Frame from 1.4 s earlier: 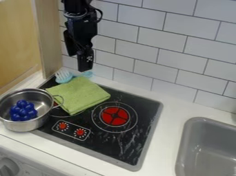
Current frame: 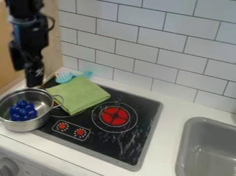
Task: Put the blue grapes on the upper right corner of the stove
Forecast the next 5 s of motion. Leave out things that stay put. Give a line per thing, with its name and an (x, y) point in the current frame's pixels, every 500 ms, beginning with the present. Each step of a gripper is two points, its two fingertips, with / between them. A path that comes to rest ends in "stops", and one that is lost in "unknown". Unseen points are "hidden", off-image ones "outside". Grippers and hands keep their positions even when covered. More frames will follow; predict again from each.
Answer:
blue toy grapes: (23, 111) (23, 111) (23, 112) (22, 112) (25, 106) (29, 98) (48, 85) (78, 75) (121, 91) (133, 101) (137, 105)
black robot gripper: (35, 86)/(20, 69) (25, 100)/(9, 83) (20, 112)/(3, 96) (22, 118)/(5, 107) (24, 113)/(8, 103) (25, 106)/(13, 95) (44, 92)/(33, 82) (75, 83)/(63, 72) (117, 98)/(107, 86) (130, 107)/(121, 95) (136, 108)/(124, 96)

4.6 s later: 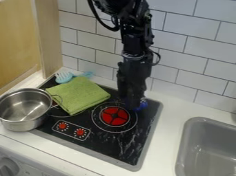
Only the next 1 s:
black robot gripper: (133, 109)/(124, 97) (137, 107)/(124, 95) (138, 102)/(124, 87)

